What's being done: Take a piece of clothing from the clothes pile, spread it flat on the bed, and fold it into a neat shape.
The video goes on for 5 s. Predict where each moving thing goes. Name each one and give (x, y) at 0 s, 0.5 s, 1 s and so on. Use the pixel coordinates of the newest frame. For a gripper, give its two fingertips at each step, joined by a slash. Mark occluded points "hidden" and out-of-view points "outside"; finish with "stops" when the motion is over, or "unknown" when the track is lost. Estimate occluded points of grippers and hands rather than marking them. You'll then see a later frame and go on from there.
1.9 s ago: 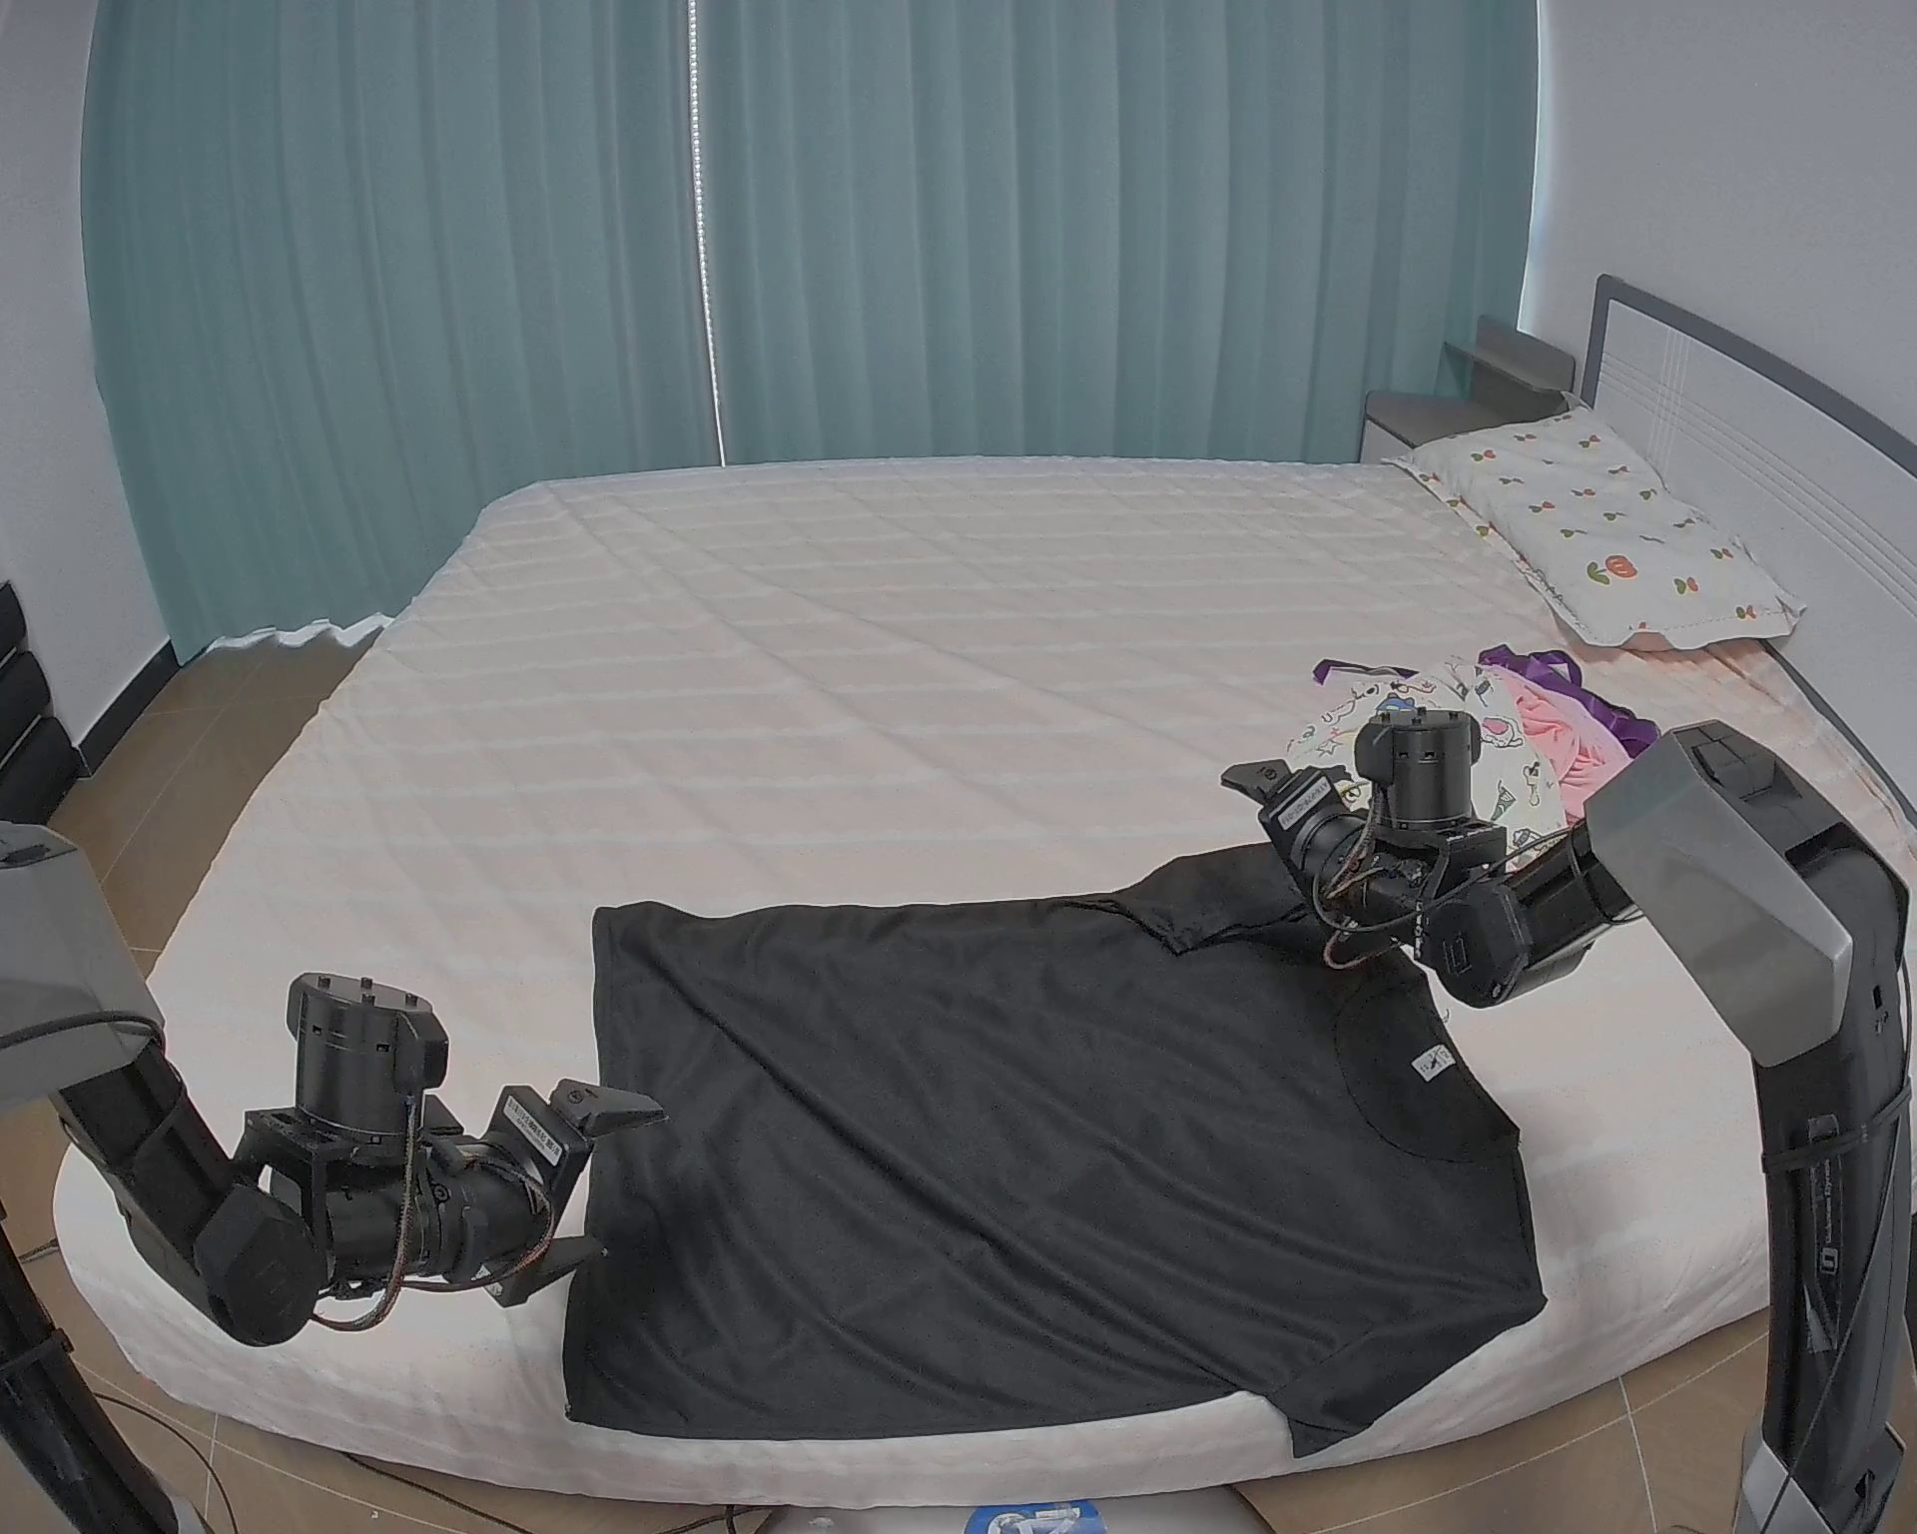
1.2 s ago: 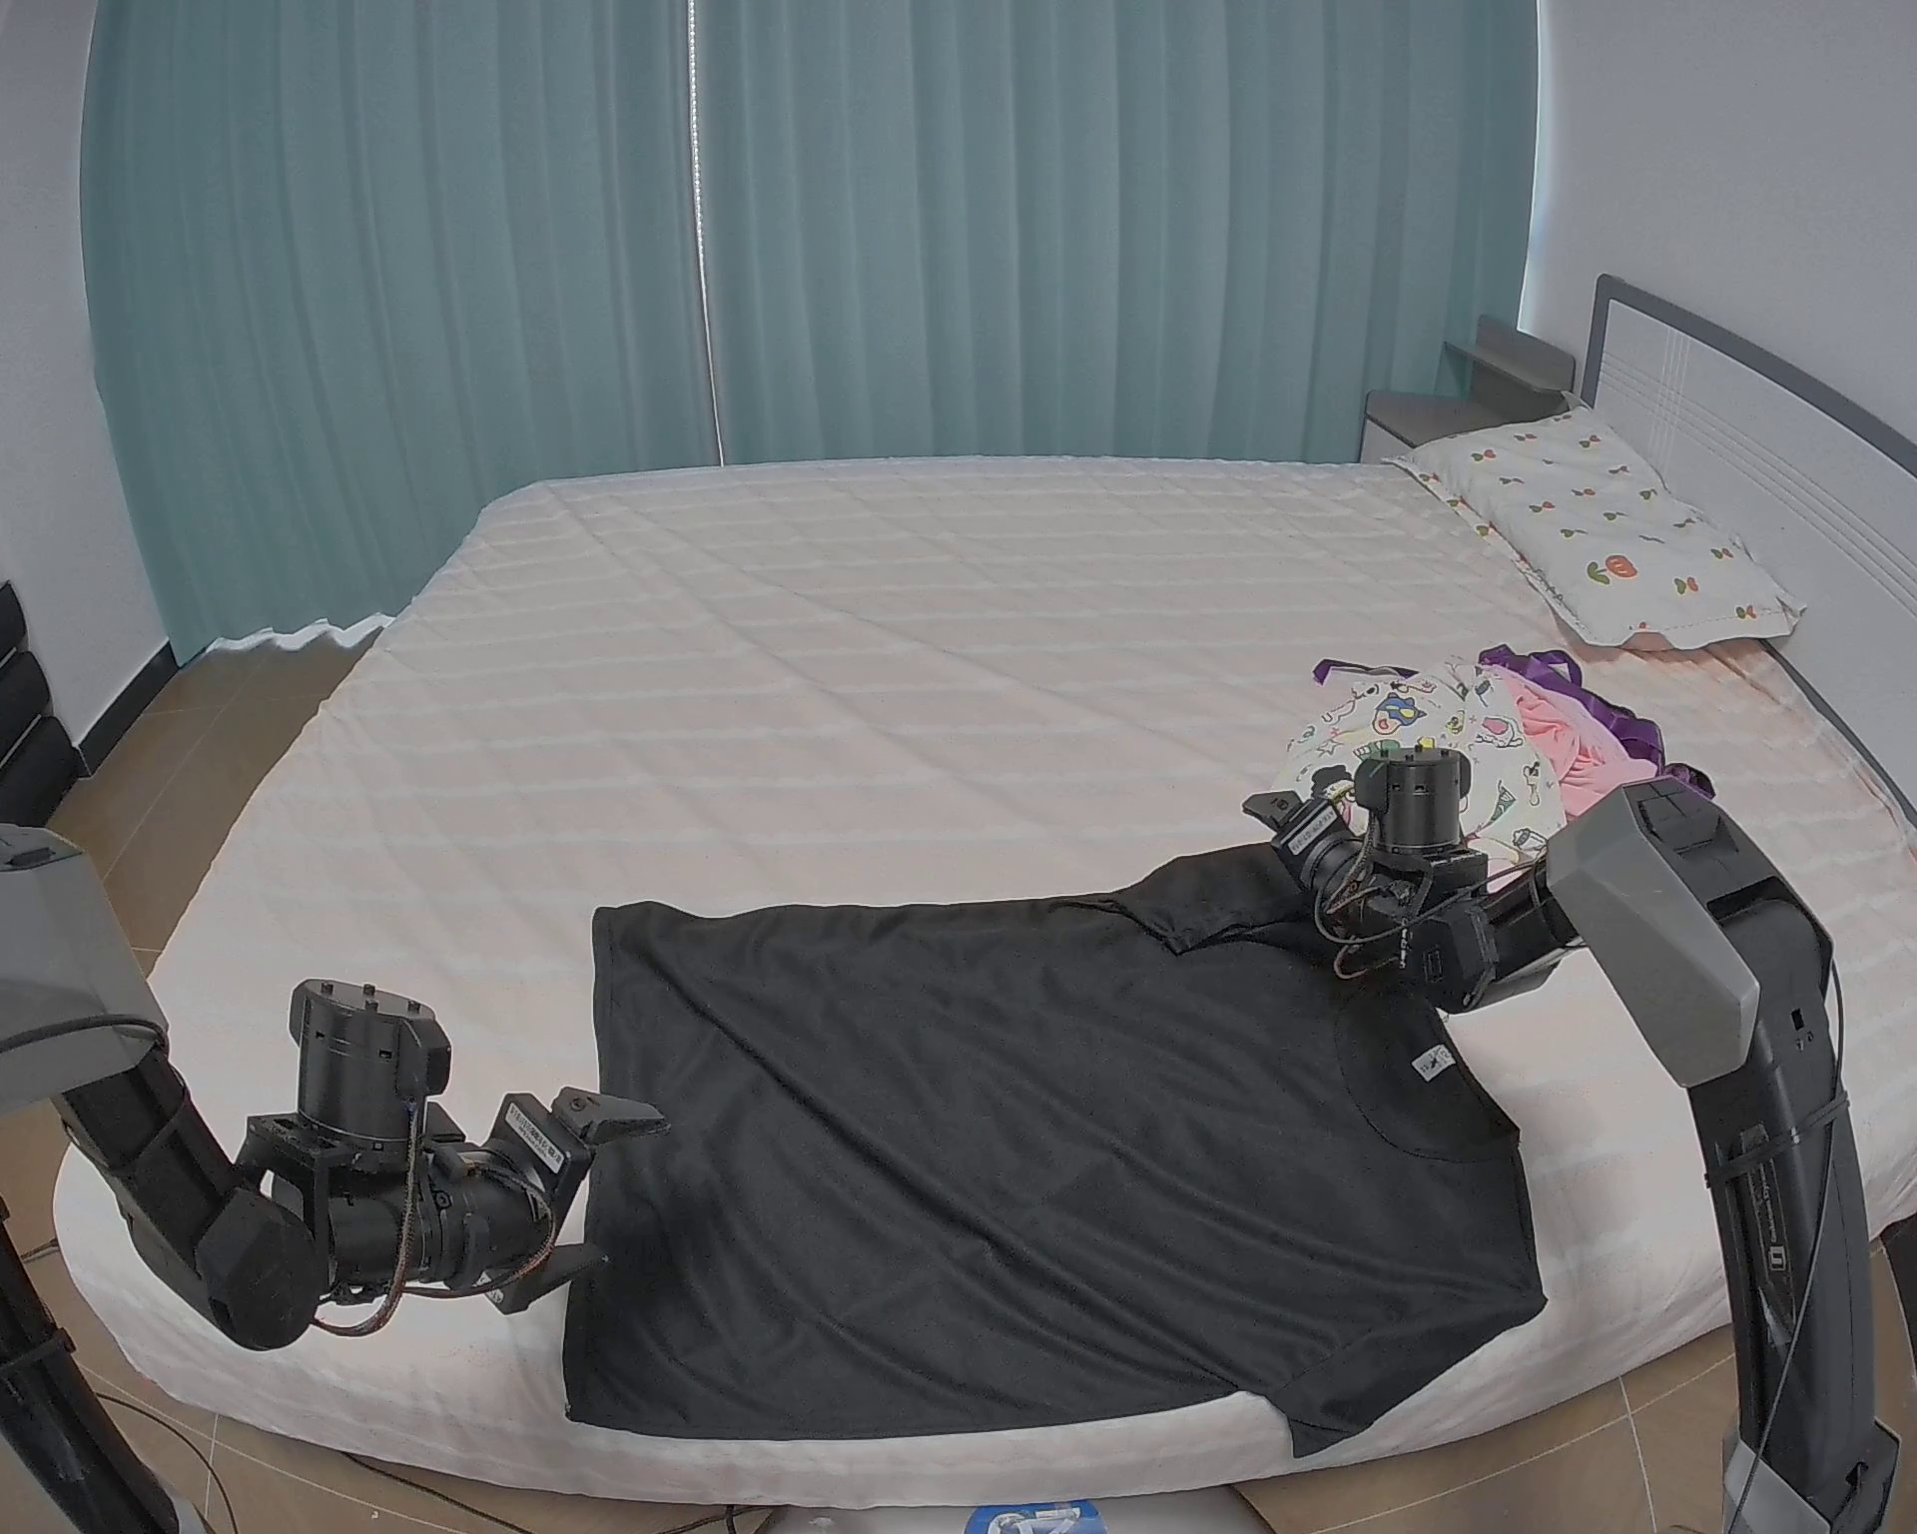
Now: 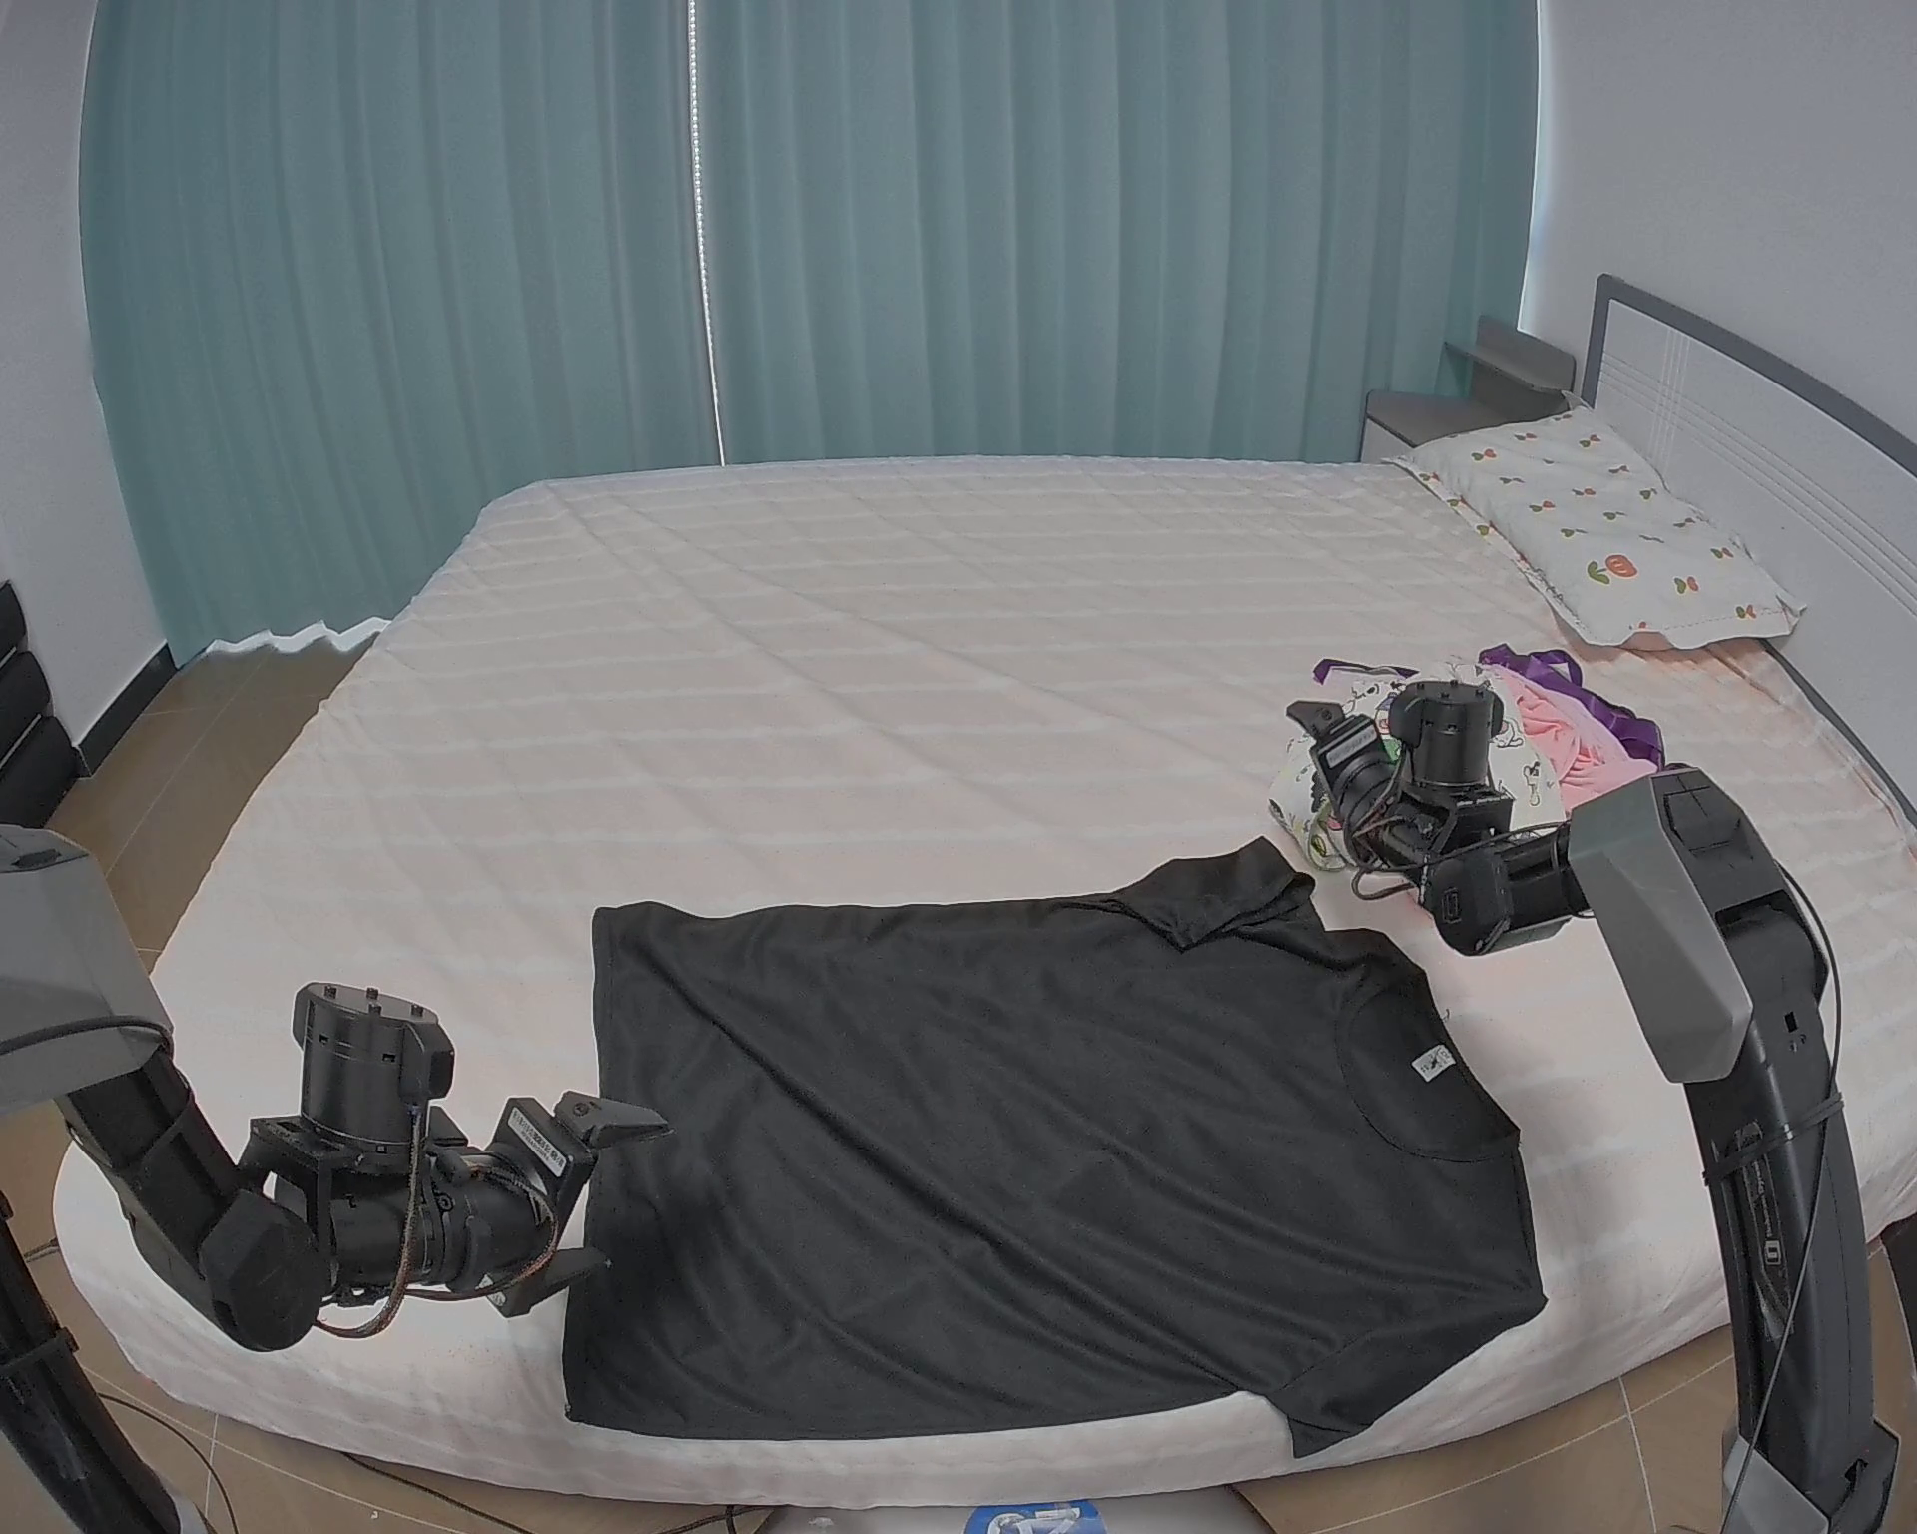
black T-shirt: (1048, 1156) (1048, 1156) (1048, 1146) (1043, 1101) (1039, 1072) (1039, 1070) (1039, 1070) (1036, 1061) (1036, 1058) (1036, 1055) (1036, 1023)
robot's left gripper: (603, 1253)/(664, 1126) (599, 1255)/(661, 1129) (596, 1262)/(659, 1138) (583, 1310)/(664, 1204) (583, 1293)/(685, 1214) (587, 1298)/(692, 1224) (630, 1287)/(641, 1280) (567, 1249)/(574, 1242) (567, 1222)/(573, 1215) (566, 1212)/(571, 1205) (555, 1134)/(559, 1126)
robot's right gripper: (1292, 723)/(1335, 820) (1276, 815)/(1343, 901) (1357, 960)/(1437, 1038) (1414, 1084)/(1491, 1152) (1410, 1108)/(1488, 1175) (1409, 1108)/(1486, 1175) (1407, 1110)/(1485, 1177) (1403, 1142)/(1480, 1204) (1420, 1127)/(1490, 1188) (1447, 1121)/(1450, 1125) (1437, 986)/(1440, 990)

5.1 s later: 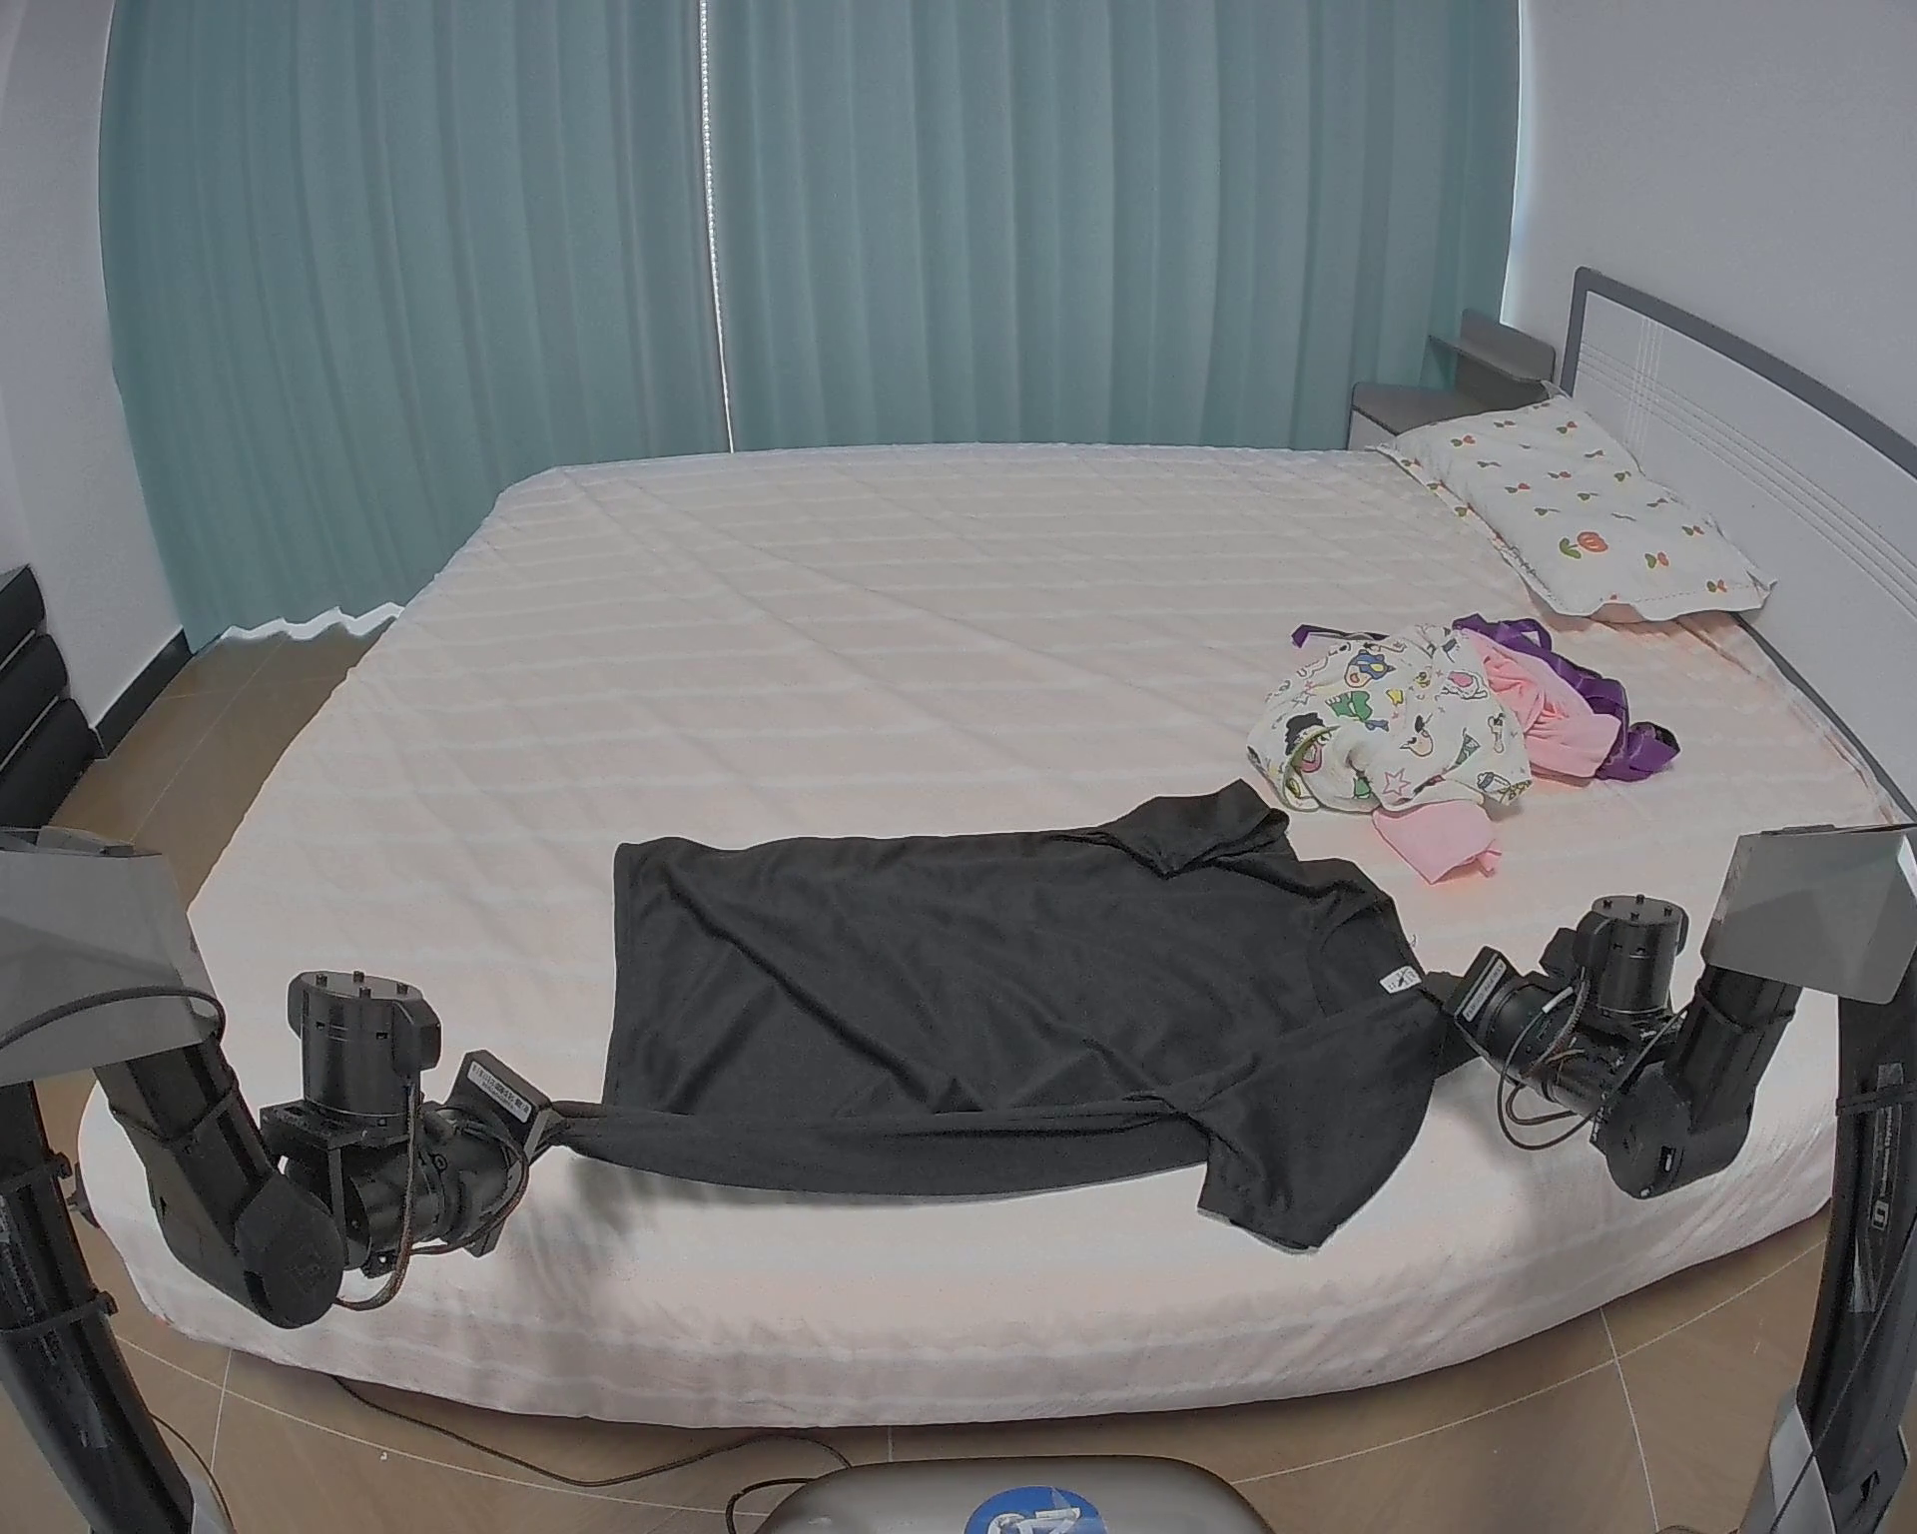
black T-shirt: (1036, 1016) (1033, 1004) (1033, 1005) (1033, 1007) (1033, 1007) (1036, 1010) (1030, 1038) (1024, 1063) (1016, 1082) (1015, 1098) (1022, 1097)
robot's left gripper: (554, 1125)/(557, 1117) (555, 1123)/(558, 1115) (557, 1128)/(560, 1120) (559, 1135)/(562, 1126) (559, 1137)/(563, 1128) (559, 1138)/(563, 1129) (551, 1178)/(556, 1171) (537, 1233)/(544, 1228) (518, 1305)/(527, 1302) (524, 1328)/(533, 1326) (529, 1338)/(538, 1336)
robot's right gripper: (1429, 969)/(1432, 972) (1366, 929)/(1410, 971) (1432, 952)/(1494, 1023) (1312, 1104)/(1389, 1165) (1270, 1110)/(1351, 1165) (1357, 1164)/(1362, 1167) (1460, 1222)/(1465, 1225) (1489, 1270)/(1494, 1273) (1501, 1271)/(1505, 1273) (1528, 1313)/(1533, 1315) (1548, 1265)/(1553, 1267)

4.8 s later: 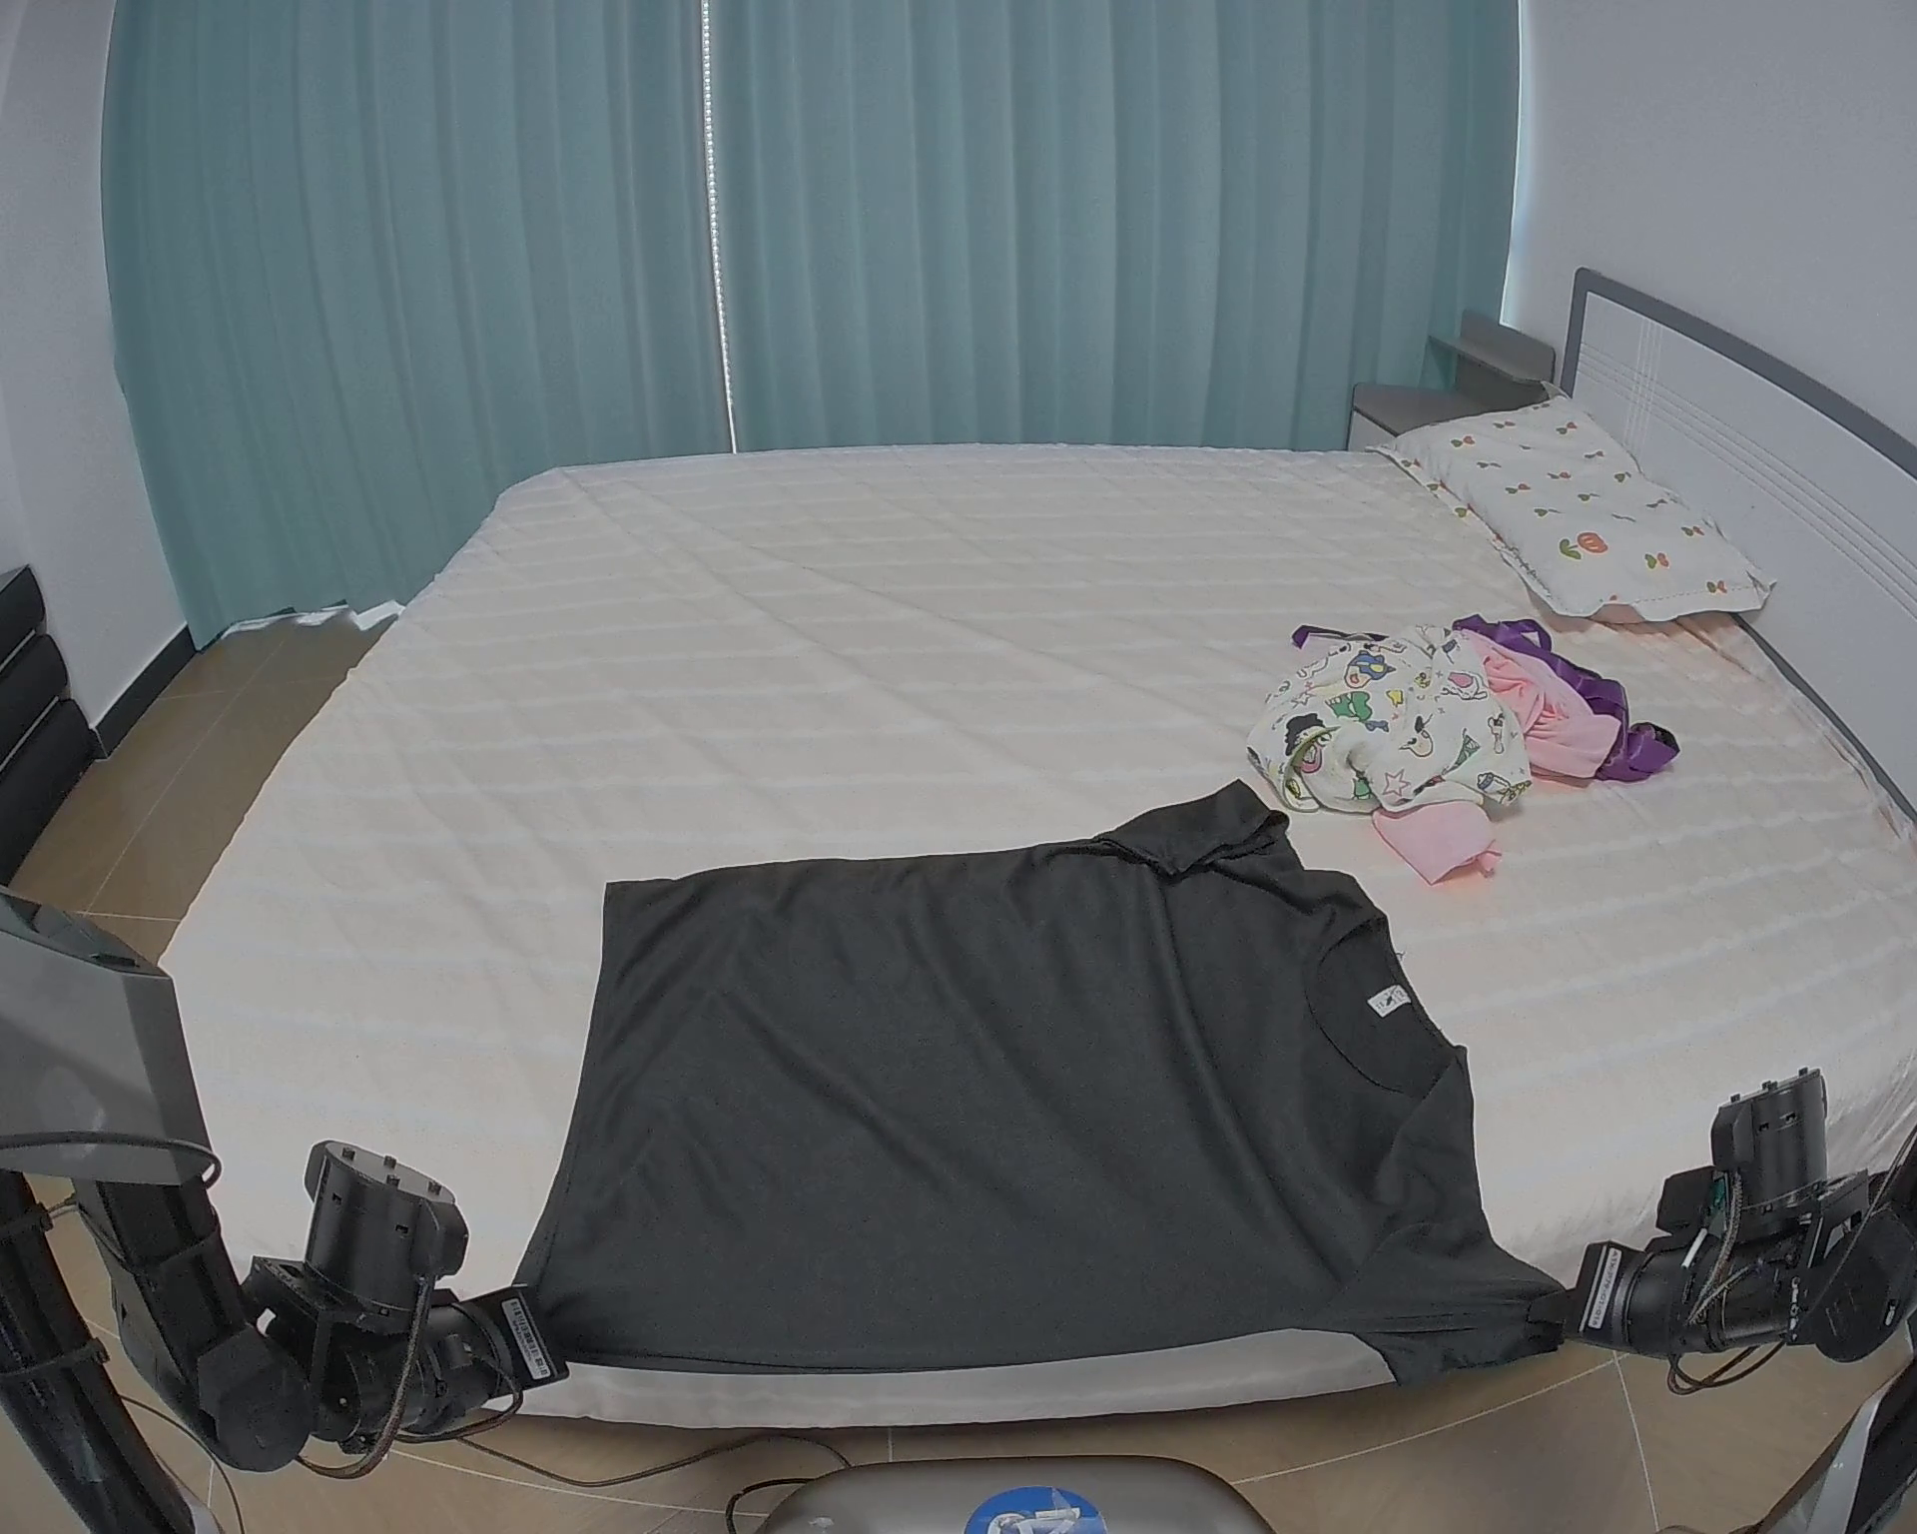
black T-shirt: (1018, 1109) (1027, 1079) (1034, 1041) (1033, 1022) stops
robot's left gripper: (531, 1339)/(540, 1337) (548, 1241)/(557, 1237) (558, 1075)/(566, 1069) (577, 1031)/(584, 1025) (607, 1033)/(615, 1028) (613, 1030)/(620, 1024) (579, 1061)/(665, 990) (544, 1110)/(621, 1006) (563, 1131)/(625, 1008) stops
robot's right gripper: (1543, 1299)/(1548, 1300) (1546, 1183)/(1551, 1185) (1514, 1031)/(1518, 1034) (1442, 962)/(1447, 965) (1408, 981)/(1412, 984) (1426, 952)/(1430, 956) (1394, 968)/(1438, 1009) (1409, 948)/(1462, 1051) (1348, 943)/(1406, 1045) (1334, 953)/(1393, 1052) (1364, 1014)/(1367, 1019)

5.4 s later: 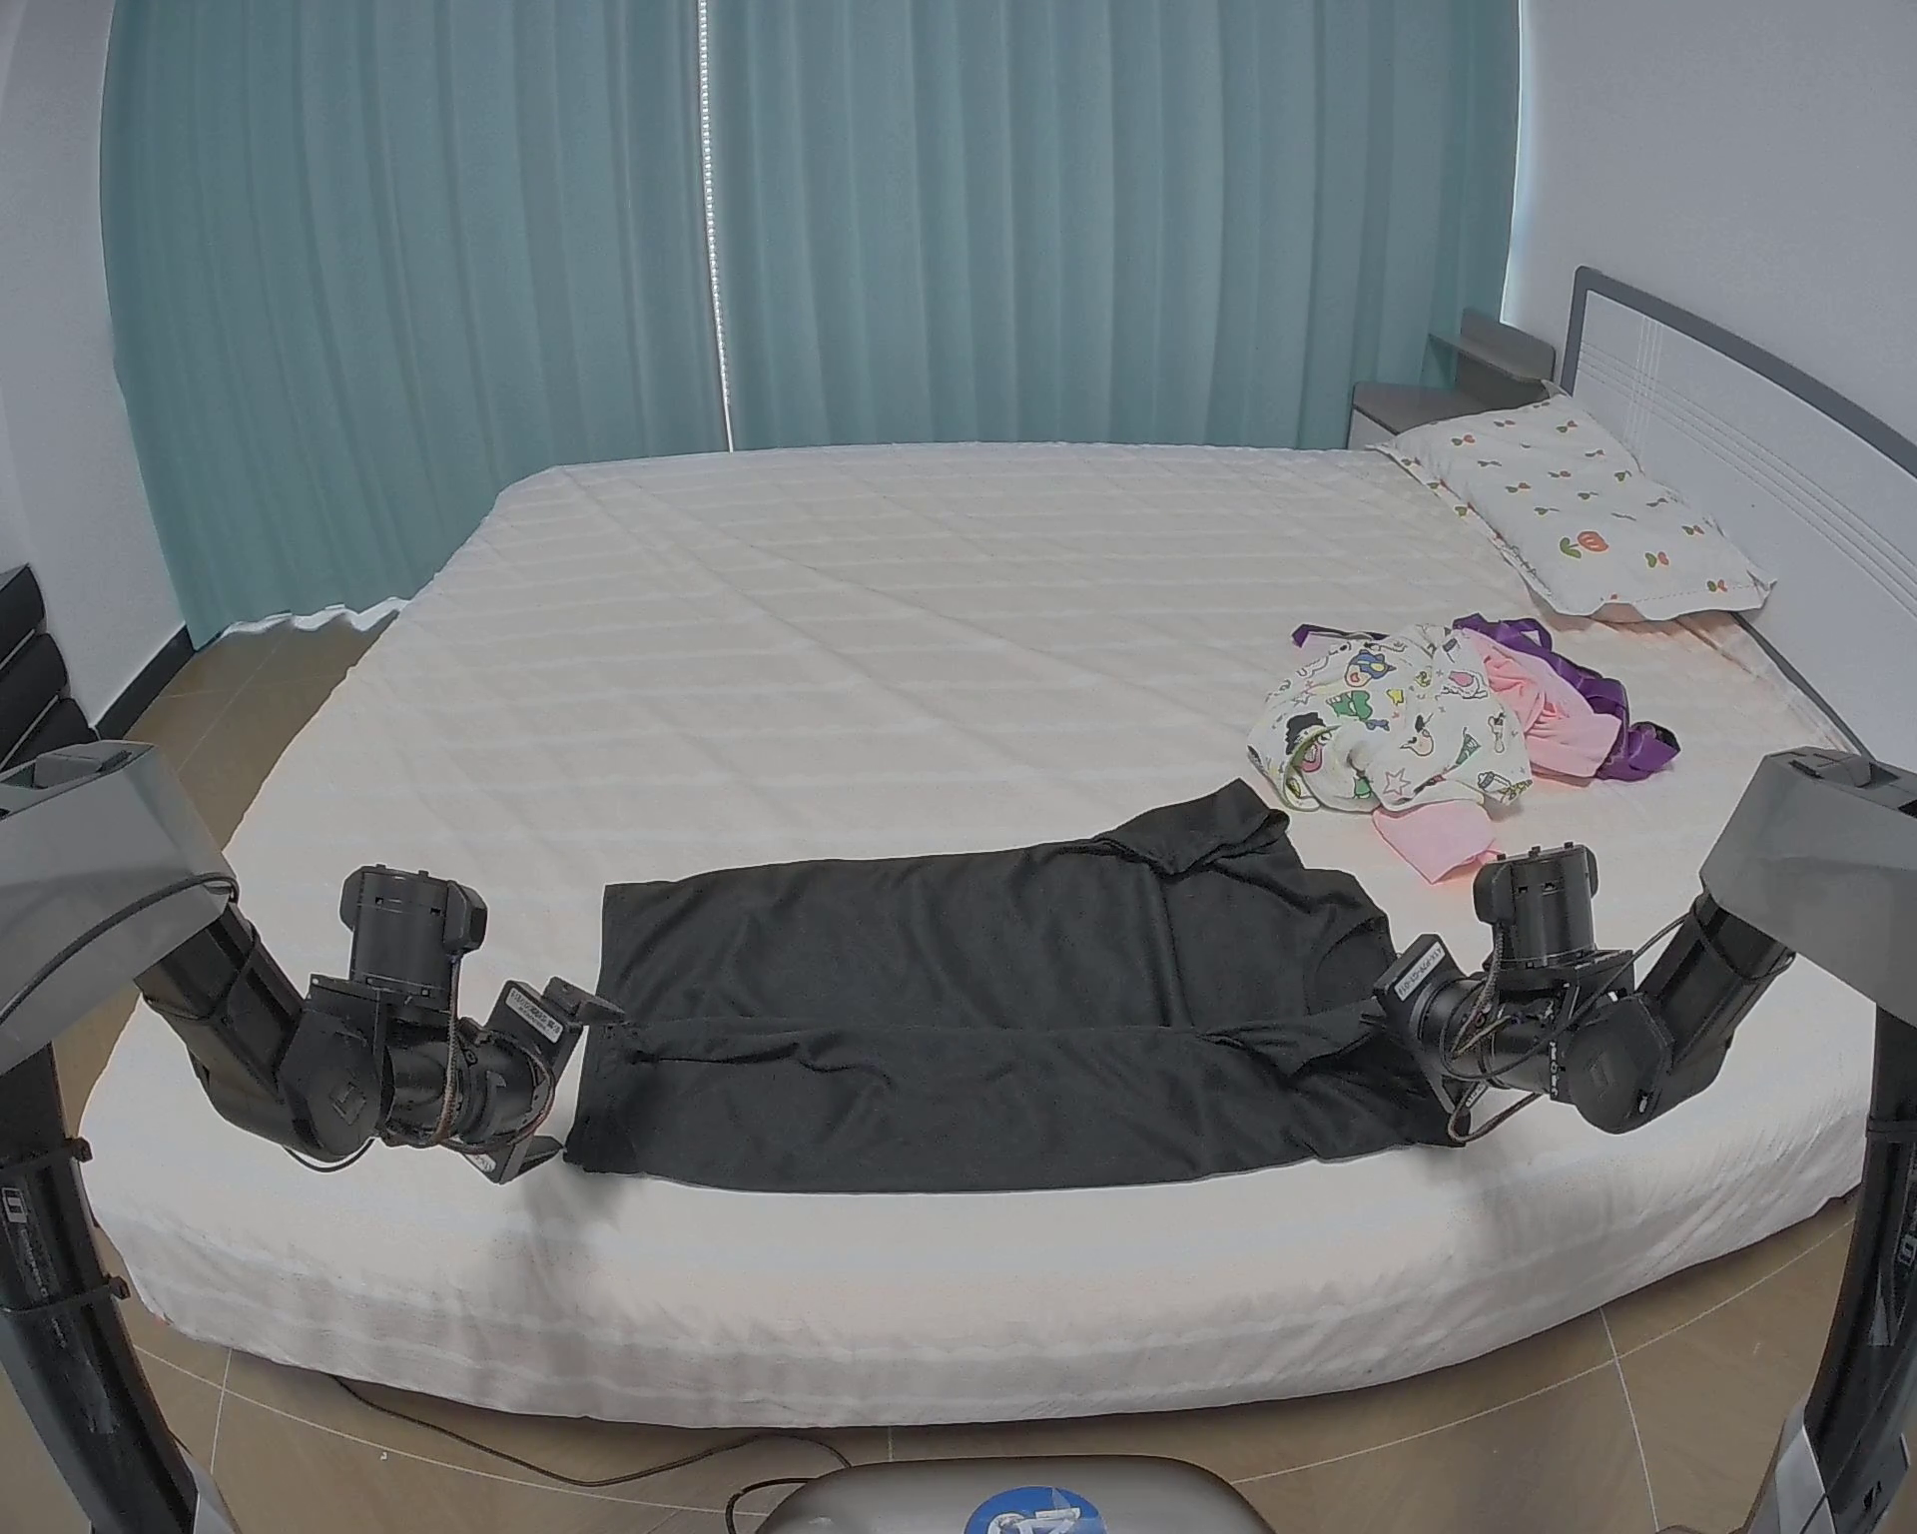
black T-shirt: (1030, 1013) (1030, 1013) (1030, 1014) (1030, 1019) (1030, 1026) (1034, 1053) (1036, 1073) stops
robot's left gripper: (560, 1140)/(620, 1019) (557, 1141)/(616, 1020) (558, 1144)/(617, 1024) (562, 1147)/(621, 1025) (557, 1135)/(616, 1011) (563, 1133)/(624, 1008) (623, 1128)/(696, 1014) (648, 1103)/(725, 992) (580, 1002)/(638, 888) (571, 1048)/(650, 952) (587, 1056)/(692, 1002)
robot's right gripper: (1373, 1005)/(1376, 1010) (1400, 994)/(1403, 1000) (1411, 1077)/(1416, 1083) (1394, 1053)/(1475, 1138) (1413, 993)/(1482, 1083) (1433, 1019)/(1494, 1109) (1428, 1029)/(1490, 1118) (1428, 1033)/(1490, 1122) (1430, 1029)/(1491, 1118) (1427, 1037)/(1489, 1125) (1421, 1047)/(1485, 1133)

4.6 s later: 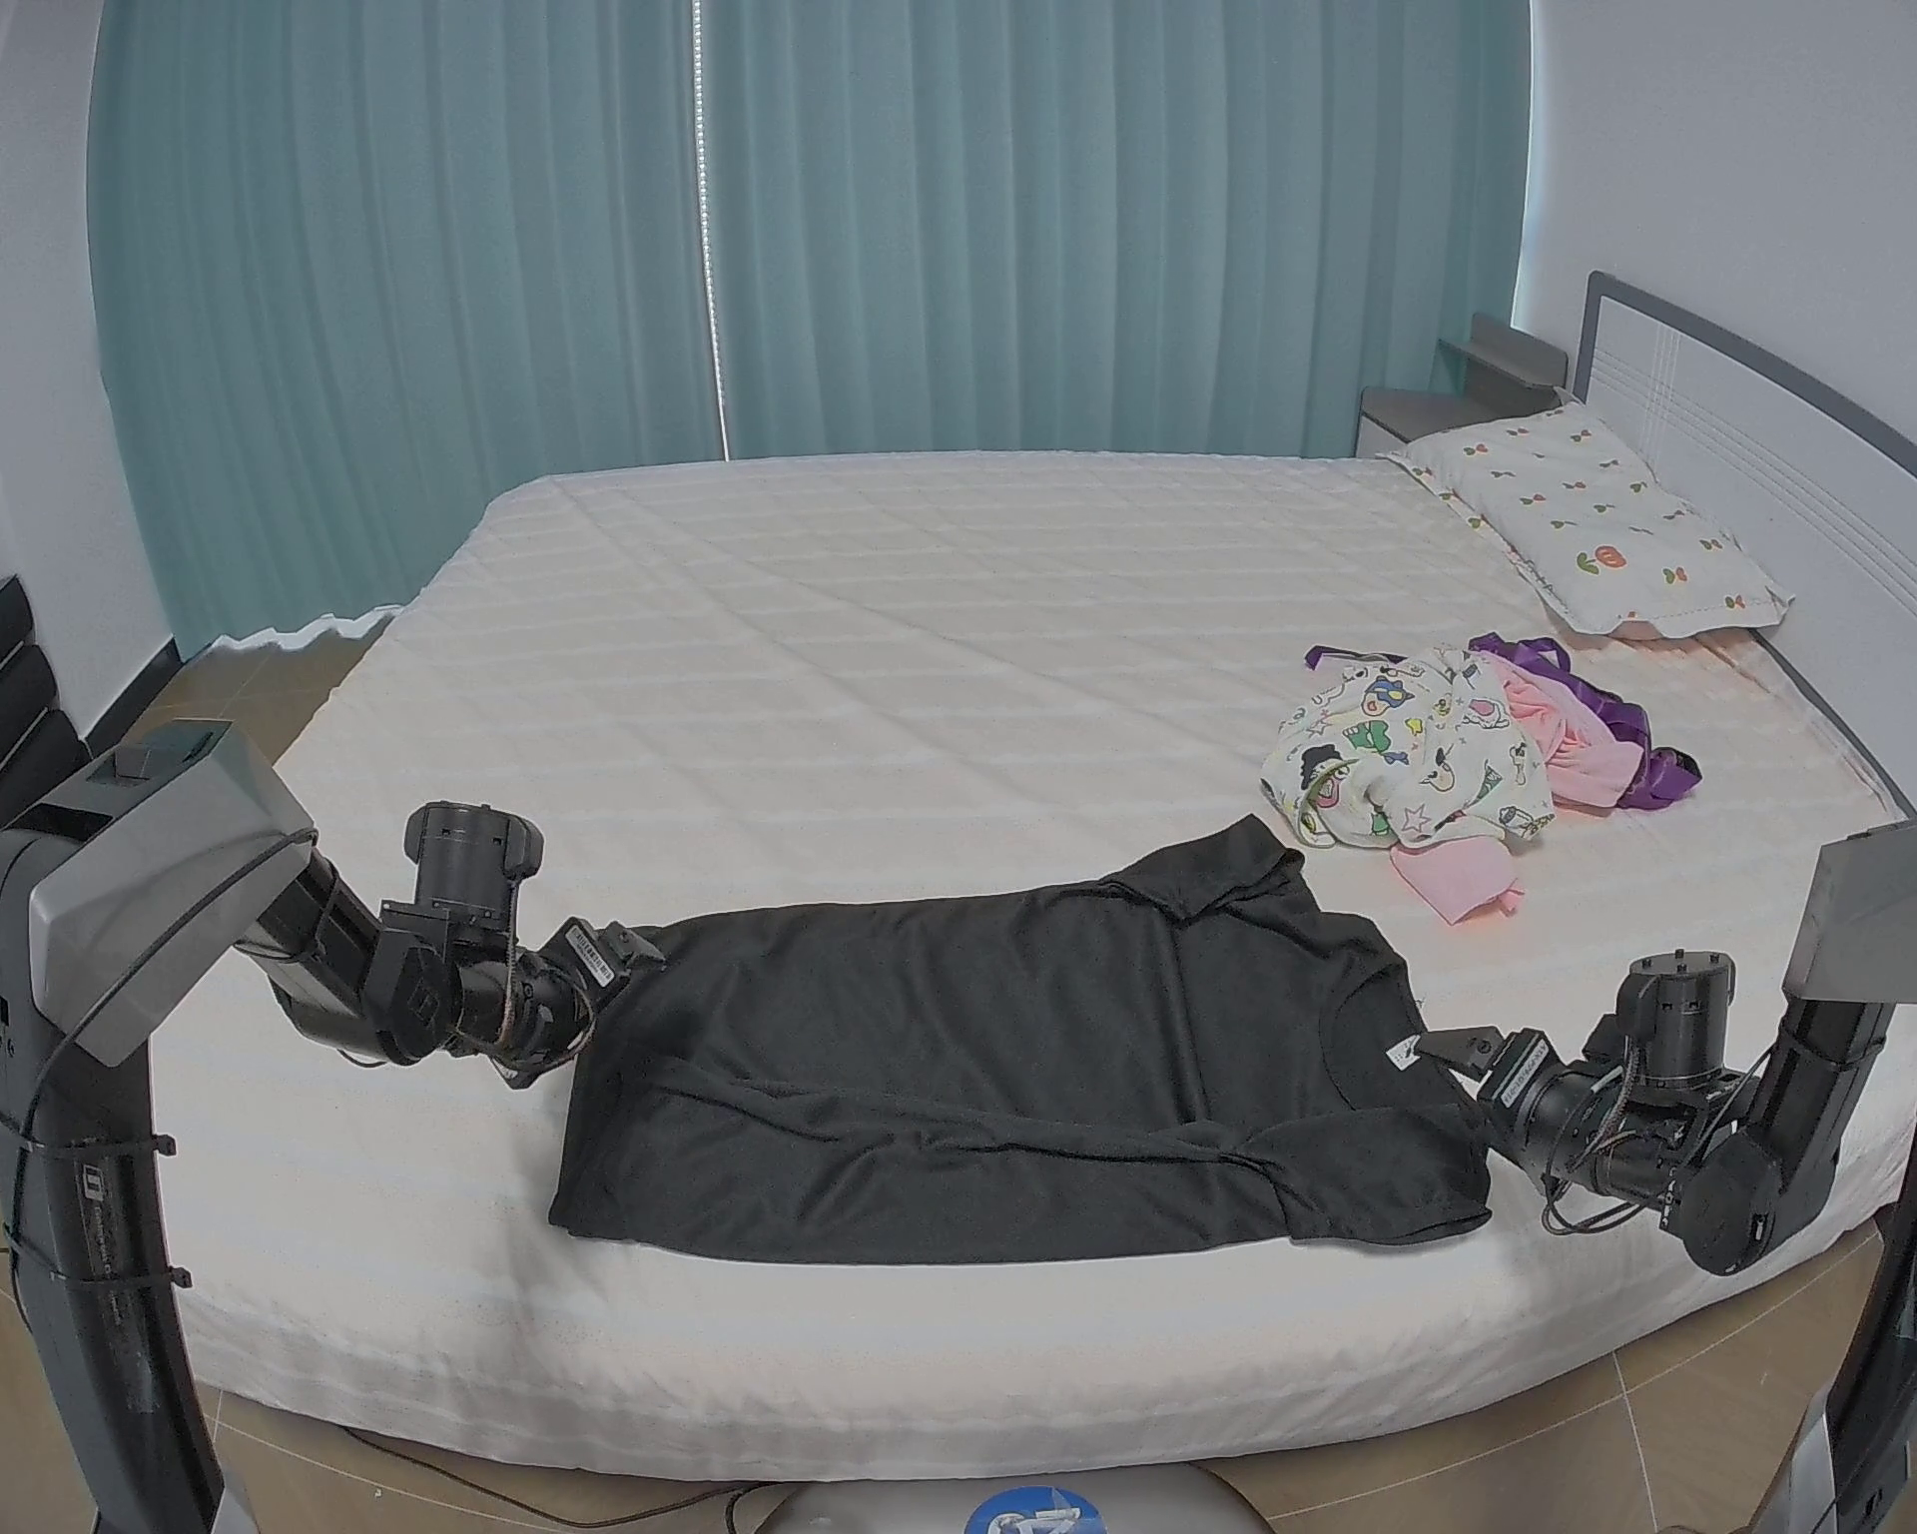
robot's left gripper: (566, 1049)/(655, 964) (591, 1055)/(697, 1003) (611, 1060)/(720, 1019) (651, 1055)/(669, 1049) (621, 1052)/(628, 1049) (609, 1053)/(616, 1050) stops
robot's right gripper: (1425, 1039)/(1488, 1126) (1420, 1048)/(1484, 1134) (1419, 1050)/(1482, 1136) (1418, 1035)/(1480, 1121) (1393, 1033)/(1469, 1097) (1370, 1031)/(1453, 1063) (1359, 1073)/(1437, 1098) (1420, 1080)/(1424, 1081) (1413, 1055)/(1457, 1079) (1391, 1056)/(1458, 1090) (1444, 1079)/(1448, 1081)

